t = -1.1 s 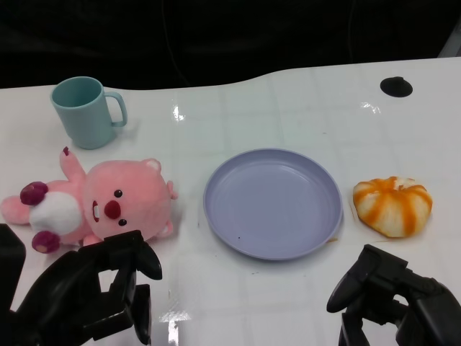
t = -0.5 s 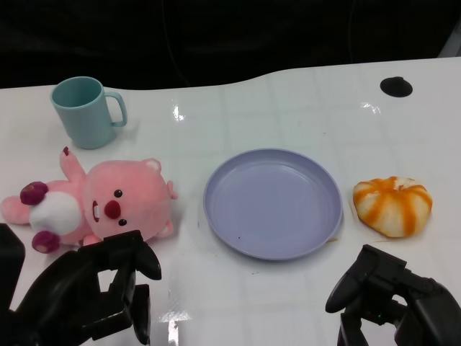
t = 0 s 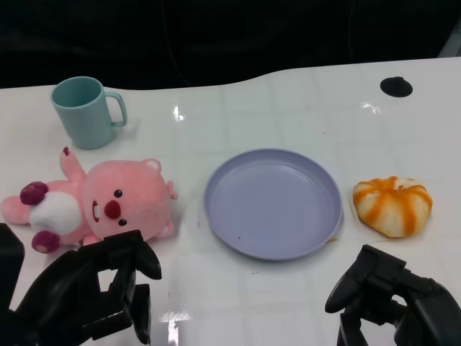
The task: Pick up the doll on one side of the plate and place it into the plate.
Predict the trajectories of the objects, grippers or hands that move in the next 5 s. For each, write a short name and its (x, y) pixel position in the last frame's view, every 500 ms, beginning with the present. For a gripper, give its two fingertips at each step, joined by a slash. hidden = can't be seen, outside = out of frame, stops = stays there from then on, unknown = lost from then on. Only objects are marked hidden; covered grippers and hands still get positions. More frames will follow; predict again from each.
pink plush doll: (97, 205) (97, 205) (97, 205) (97, 205) (97, 205) (97, 205) (97, 204) (99, 200) (105, 199) (122, 181) (139, 163)
left gripper: (147, 344)/(158, 278) (166, 302)/(174, 238) (146, 241)/(162, 174) (122, 228)/(138, 151) (97, 227)/(111, 139) (85, 232)/(97, 157) (78, 236)/(89, 176) (82, 227)/(90, 175) (92, 221)/(95, 174) (110, 204)/(111, 156) (129, 187)/(126, 138)

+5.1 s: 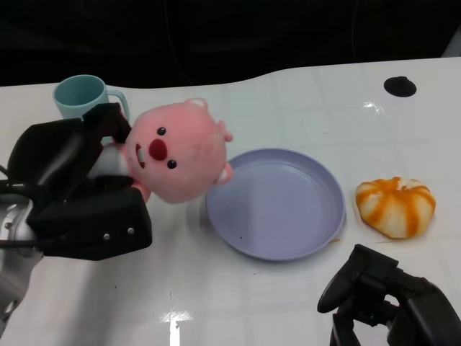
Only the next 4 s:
pink plush doll: (142, 159) (208, 163) (262, 171) (273, 194) (270, 193) (268, 192) stops
left gripper: (133, 183)/(130, 134) (197, 186)/(194, 140) (249, 192)/(250, 147) (251, 213)/(266, 162) (237, 213)/(254, 151) (224, 212)/(243, 139) (209, 221)/(230, 141) (187, 269)/(207, 195) (166, 316)/(185, 250)
right gripper: (340, 345)/(320, 311) (336, 345)/(315, 314) (332, 345)/(311, 316) (333, 345)/(312, 315) (334, 345)/(313, 313) (334, 345)/(314, 312) (336, 345)/(315, 310) (339, 345)/(318, 310) (342, 345)/(321, 309)

